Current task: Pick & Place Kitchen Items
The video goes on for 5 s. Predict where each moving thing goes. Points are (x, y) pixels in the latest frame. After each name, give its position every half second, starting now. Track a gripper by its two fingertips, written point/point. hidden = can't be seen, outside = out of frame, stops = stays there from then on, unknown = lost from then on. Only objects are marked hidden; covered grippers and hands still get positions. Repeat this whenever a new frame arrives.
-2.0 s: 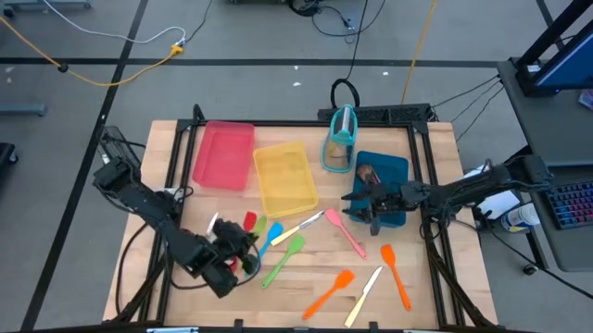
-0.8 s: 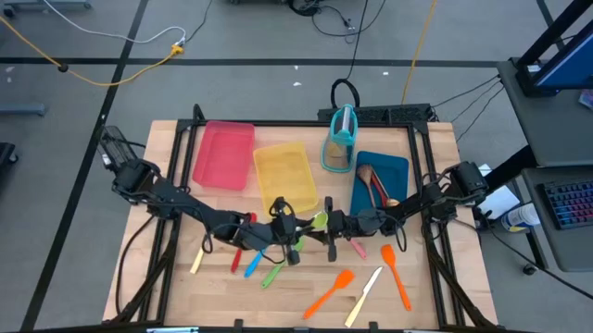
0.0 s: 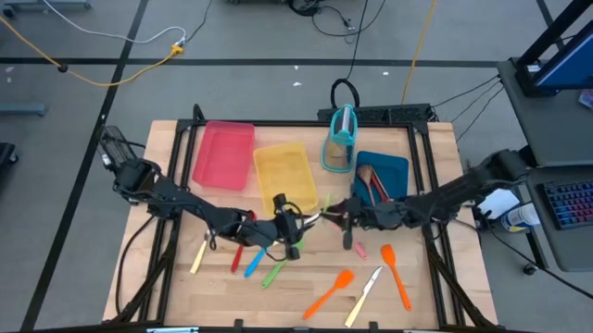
lime green spoon: (325, 213) (367, 182) (383, 182) (390, 186) stops
cream-handled knife: (204, 244) (204, 244) (204, 244) (204, 244) (204, 244) (204, 244) (204, 244) (204, 244) (204, 244) (204, 244) (216, 237)
robot's left gripper: (312, 215)/(314, 223) (305, 207)/(308, 218) (305, 201)/(309, 211) (305, 195)/(309, 205) (301, 197)/(304, 207) (272, 201)/(276, 210) (246, 200)/(249, 208) (219, 226)/(224, 231) (200, 234)/(206, 238) (199, 245)/(204, 249) (208, 245)/(213, 251)
robot's right gripper: (320, 214)/(320, 212) (363, 190)/(365, 189) (391, 182)/(393, 181) (391, 192)/(393, 191) (377, 187)/(383, 184) (358, 178)/(361, 174) (344, 202)/(344, 196) (331, 212)/(331, 206) stops

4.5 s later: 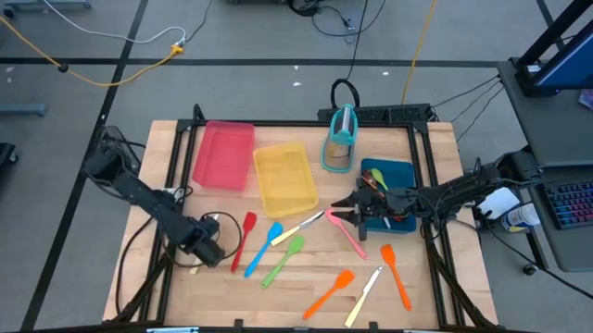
cream-handled knife: (204, 244) (216, 237) (229, 231) (241, 224) (245, 199) (233, 172) (226, 157) stops
robot's left gripper: (199, 245)/(204, 249) (208, 245)/(213, 251) (213, 245)/(214, 247) (238, 228)/(239, 230) (247, 207)/(249, 209) (227, 164)/(229, 166) (230, 154)/(232, 156) (220, 154)/(222, 155) (221, 153)/(223, 154) (219, 151)/(225, 155) (227, 147)/(232, 150)

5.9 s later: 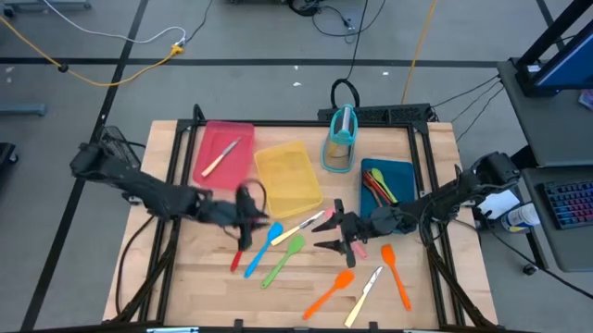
cream-handled knife: (297, 228) (297, 228) (297, 228) (297, 228) (301, 231) (304, 233) (305, 234) (293, 223) (282, 212) (258, 195) (233, 178)
robot's left gripper: (270, 217)/(271, 224) (280, 248)/(281, 254) (277, 233)/(279, 238) (278, 233)/(279, 239) (278, 238)/(279, 244) (279, 239)/(280, 245) (279, 238)/(280, 243) (277, 236)/(278, 240) (257, 217)/(258, 222) (232, 184)/(235, 188) (202, 171)/(206, 173)
robot's right gripper: (314, 244)/(312, 232) (315, 248)/(312, 236) (321, 262)/(317, 250) stops

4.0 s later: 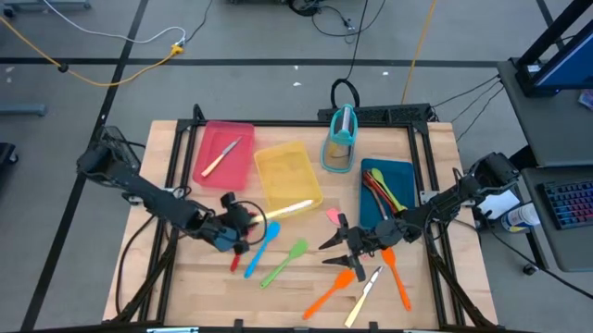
cream-handled knife: (282, 212) (258, 195) (233, 178) (209, 161) (212, 161) (214, 162) (216, 162) (217, 162) (219, 162) (221, 162) (225, 164)
robot's left gripper: (257, 217)/(258, 222) (232, 184)/(235, 188) (202, 171)/(206, 173) (198, 173)/(203, 175) (205, 168)/(210, 171) (205, 170)/(211, 173) (206, 170)/(211, 173) (207, 170)/(212, 173) (207, 170)/(212, 173) (211, 172)/(216, 176) (212, 174)/(216, 178)
robot's right gripper: (322, 262)/(319, 250) (323, 262)/(319, 250) (323, 262)/(319, 250) (323, 261)/(319, 249) (323, 261)/(319, 249) (323, 261)/(319, 249) (323, 262)/(319, 250) (323, 262)/(319, 250) (330, 276)/(324, 264) (345, 318)/(336, 307) (358, 322)/(350, 314)

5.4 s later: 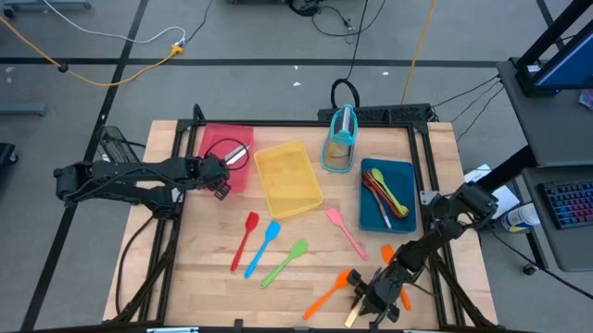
cream-handled knife: (363, 297) (361, 295) (344, 280) (323, 254) (310, 236) (308, 225) (308, 220) (309, 217) (309, 211) (304, 197) (280, 174)
robot's left gripper: (212, 174)/(216, 178) (223, 174)/(227, 178) (253, 172)/(256, 177) (262, 199)/(264, 204) (276, 231)/(277, 237) (283, 230)/(283, 236) (284, 227)/(285, 233) (284, 223)/(285, 226) (284, 220)/(285, 222) (284, 210)/(285, 212) (266, 181)/(268, 183)
robot's right gripper: (358, 314)/(351, 307) (352, 308)/(350, 306) (334, 296)/(332, 293) (309, 264)/(308, 261) (296, 241)/(294, 239) (294, 235)/(292, 233) (290, 226)/(288, 224) stops

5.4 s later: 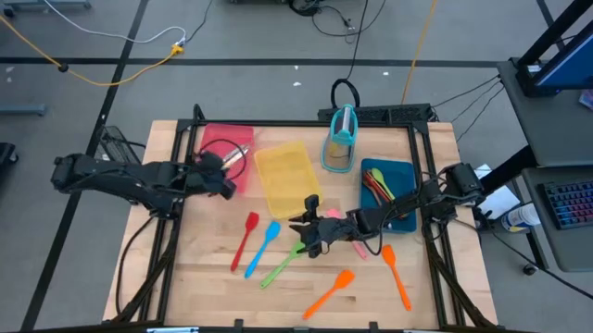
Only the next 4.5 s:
cream-handled knife: (237, 154) (225, 159) (229, 161) (232, 163) (235, 165) stops
robot's left gripper: (227, 166)/(229, 168) (206, 175)/(209, 177) (205, 174)/(208, 175) (222, 173)/(224, 174) (221, 173)/(226, 176) (226, 166)/(231, 170) (243, 178)/(247, 183) (256, 215)/(258, 221) (252, 227)/(255, 233) (247, 217)/(252, 222)
robot's right gripper: (289, 224)/(289, 220) (286, 233)/(285, 227) (283, 243)/(280, 231) stops

